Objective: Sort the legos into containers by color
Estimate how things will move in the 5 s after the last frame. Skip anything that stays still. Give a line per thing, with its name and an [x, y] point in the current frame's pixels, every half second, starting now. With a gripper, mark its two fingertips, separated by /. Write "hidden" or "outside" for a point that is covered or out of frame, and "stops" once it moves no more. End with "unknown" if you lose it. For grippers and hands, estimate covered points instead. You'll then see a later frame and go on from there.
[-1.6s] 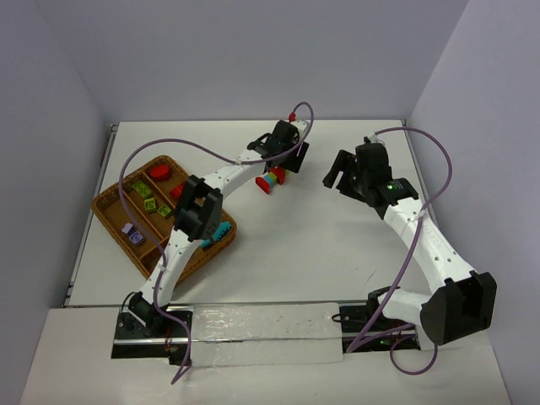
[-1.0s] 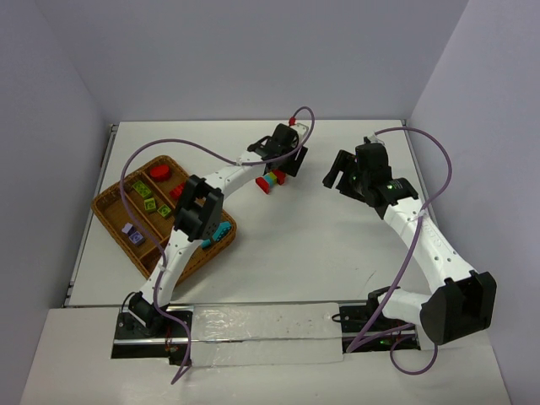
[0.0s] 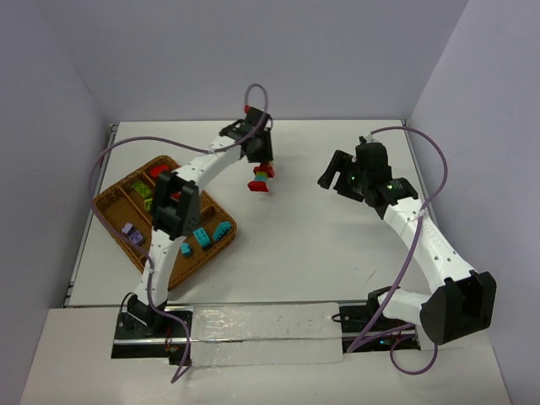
rounded red lego brick: [258, 186] [255, 192] [252, 198] [249, 201] [247, 201] [254, 209] [276, 220] [292, 227] stops
teal lego brick: [261, 179] [255, 184] [249, 190] [245, 192] [243, 193] [251, 201] [273, 212] [293, 217] stops
lime green lego brick: [262, 175] [255, 180] [248, 185] [244, 188] [242, 189] [249, 196] [271, 208] [293, 212] stops
long red lego brick: [264, 170] [257, 176] [249, 182] [244, 185] [242, 185] [248, 191] [271, 203] [294, 206] stops
small red lego brick: [266, 165] [257, 171] [248, 177] [242, 179] [240, 178] [241, 178] [242, 172] [243, 181] [254, 199] stops
lime green lego brick: [267, 161] hidden hidden hidden [237, 172] [239, 172] [238, 165] [240, 173] [250, 193] stops
robot's left gripper: [262, 161]/[271, 160] [242, 176]/[250, 170] [240, 178]/[247, 172] [238, 177]/[246, 171] [235, 176]/[243, 170] [236, 173]/[244, 168] [233, 165]/[242, 160] [233, 174]/[242, 169] [245, 196]/[254, 190] stops
robot's right gripper: [320, 181]/[341, 189] [269, 193]/[289, 197] [253, 179]/[271, 187] [240, 182]/[255, 189] [239, 181]/[246, 186] [245, 191]/[252, 194] [270, 199]/[278, 202] [285, 205]/[303, 209] [289, 196]/[313, 201] stops

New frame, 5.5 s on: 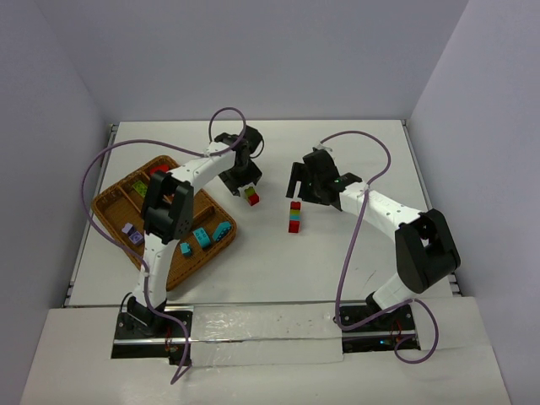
small red lego brick: [253, 200] [253, 200] [253, 200] [254, 197] [263, 178] [264, 176] [263, 177] [265, 179] [272, 184] [279, 188] [279, 188]
lime green lego brick: [250, 192] [249, 192] [248, 193] [250, 191] [257, 170] [259, 169] [257, 169] [258, 170] [221, 181] [176, 195] [155, 210]
robot's left gripper: [239, 195]/[254, 185] [241, 195]/[252, 188] [243, 196]/[252, 190] [246, 192]/[253, 188] [254, 172]/[261, 167] [257, 171]/[264, 166] [255, 172]/[263, 166] [255, 172]/[262, 166] [230, 163]/[238, 158] [145, 194]/[153, 188] [142, 212]/[160, 197]
robot's right gripper: [289, 193]/[313, 198] [289, 193]/[313, 198] [289, 193]/[313, 198] [287, 194]/[310, 198] [270, 175]/[291, 181] [263, 175]/[280, 182] [260, 174]/[268, 178] [264, 175]/[271, 179] [277, 186]/[285, 189] stops

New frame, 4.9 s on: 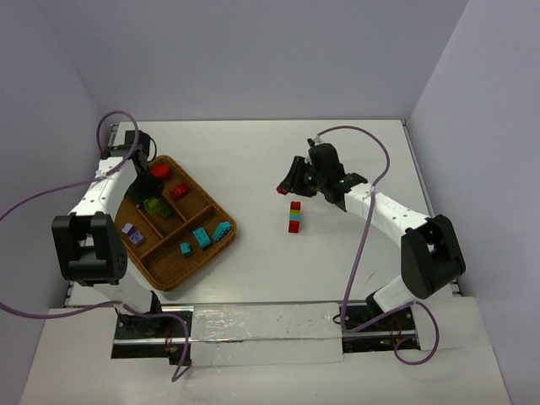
rounded red lego brick: [294, 227] [294, 227] [294, 227] [294, 227] [294, 227] [294, 227] [294, 227] [292, 224] [274, 213] [269, 221] [272, 223]
teal lego brick: [294, 218] [294, 218] [294, 218] [294, 218] [294, 218] [294, 218] hidden hidden [268, 206] [262, 214] [265, 216]
lime green lego brick: [294, 213] [294, 213] [294, 213] [294, 213] [294, 213] [294, 213] hidden hidden [265, 200] [258, 209] [260, 210]
long red lego brick: [295, 206] [295, 206] [295, 206] hidden [295, 206] [295, 206] hidden hidden [263, 194] [253, 202] [254, 204]
small red lego brick: [283, 190] [249, 186] [192, 190] [187, 198] [191, 214] stops
lime green lego brick: [154, 205] [158, 223] stops
robot's left gripper: [144, 208]/[156, 199] [139, 202]/[160, 184] [125, 180]/[148, 158] [128, 181]/[151, 160] [139, 180]/[163, 161] [178, 183]/[203, 170] [180, 184]/[204, 171] [181, 184]/[206, 170] [208, 179]/[228, 171] [233, 184]/[239, 186] [245, 198]/[245, 199]
robot's right gripper: [281, 186]/[290, 188] [242, 182]/[250, 182] [188, 186]/[197, 186] [175, 186]/[193, 186] [252, 176]/[273, 178] [289, 210]/[314, 214] [287, 220]/[306, 221] [287, 216]/[296, 216] [263, 204]/[270, 203] [260, 214]/[263, 212] [263, 216]/[265, 213]

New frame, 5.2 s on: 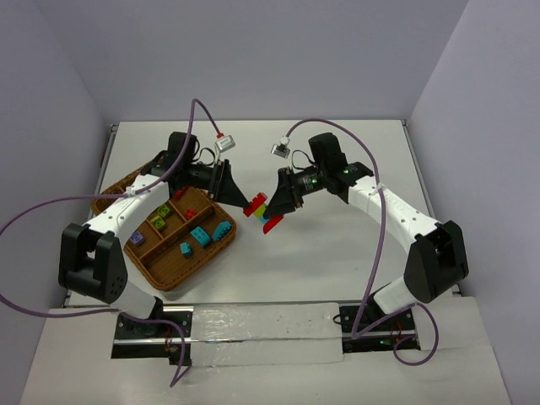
rounded red lego brick: [273, 224] [273, 223] [274, 222] [275, 222] [280, 215] [289, 202] [293, 200] [292, 190] [286, 175] [275, 172] [267, 170]
teal lego brick: [266, 217] [266, 217] [266, 216] [267, 215] [273, 208] [285, 194] [288, 192] [289, 182] [287, 166] [274, 163] [264, 161]
lime green lego brick: [261, 211] [261, 210] [261, 209] [262, 209] [269, 202] [283, 188] [286, 186] [288, 177] [288, 161] [275, 157] [264, 154]
long red lego brick: [255, 204] [255, 203] [256, 201] [252, 195] [229, 181] [193, 180] [182, 192] [185, 197] stops
robot's left gripper: [249, 204]/[250, 204] [251, 208]/[249, 209] [253, 208]/[252, 209] [253, 204]/[252, 205] [239, 186]/[240, 186] [187, 188]/[193, 183] [170, 199]/[186, 188] [192, 176]/[210, 165] [236, 180]/[250, 171] [253, 185]/[267, 175] [248, 184]/[254, 174]
robot's right gripper: [263, 215]/[264, 213] [264, 214]/[264, 212] [263, 213]/[264, 211] [264, 212]/[265, 210] [266, 209]/[268, 207] [283, 192]/[291, 193] [286, 191]/[294, 191] [288, 184]/[296, 186] [285, 164]/[292, 170] [269, 162]/[274, 167] [263, 158]/[265, 161]

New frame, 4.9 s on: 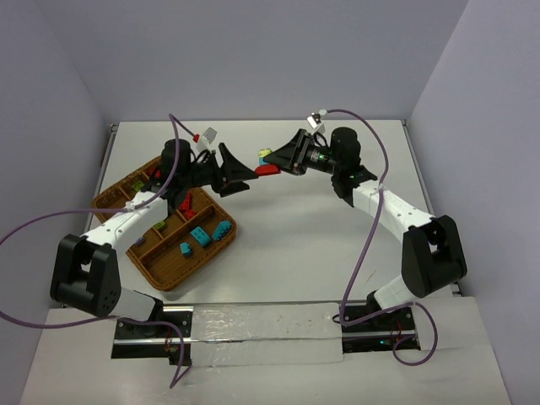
rounded red lego brick: [267, 170] [266, 170] [266, 170] [265, 177] [253, 182] [192, 171] [170, 178] [174, 197] stops
teal lego brick: [265, 161] [263, 162] [262, 162] [264, 157] [270, 154] [289, 159] [293, 165] [285, 179] [277, 188] [281, 196] [283, 219]
lime green lego brick: [265, 154] [262, 154] [262, 154] [263, 149] [269, 145] [290, 150] [294, 157] [284, 171] [274, 181] [278, 179] hidden
robot's left gripper: [249, 185]/[257, 175] [252, 174]/[254, 168] [256, 174]/[256, 169] [258, 174]/[258, 171] [255, 189]/[256, 186] [187, 175]/[193, 170] [165, 181]/[172, 175] [167, 180]/[185, 167] [238, 180]/[248, 176] [233, 178]/[245, 171] [221, 184]/[237, 176]
robot's right gripper: [264, 158]/[267, 162] [262, 158]/[264, 161] [261, 158]/[263, 161] [262, 158]/[263, 161] [264, 146]/[266, 150] [286, 153]/[292, 158] [291, 161]/[298, 165] [287, 172]/[293, 175] [271, 190]/[276, 190] [278, 188]/[287, 187] [277, 219]/[286, 215]

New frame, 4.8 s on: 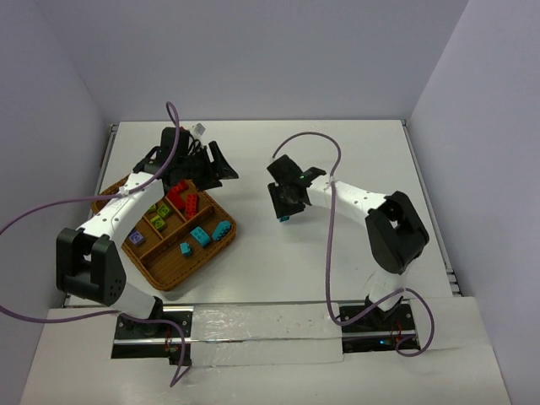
robot's left gripper: [222, 183]/[237, 175] [220, 184]/[236, 176] [221, 184]/[236, 176] [223, 186]/[239, 178] [223, 186]/[239, 178] [223, 186]/[239, 179] [224, 187]/[240, 180] [224, 187]/[240, 180] [224, 187]/[240, 180] [239, 194]/[255, 187] [252, 204]/[263, 195]
robot's right gripper: [279, 216]/[288, 213] [273, 221]/[290, 215] [274, 233]/[291, 226] [276, 231]/[289, 221] [276, 227]/[288, 215] [273, 222]/[282, 213] [274, 224]/[285, 214] [276, 224]/[288, 214] [279, 223]/[287, 217] [280, 212]/[287, 206] [274, 213]/[282, 207]

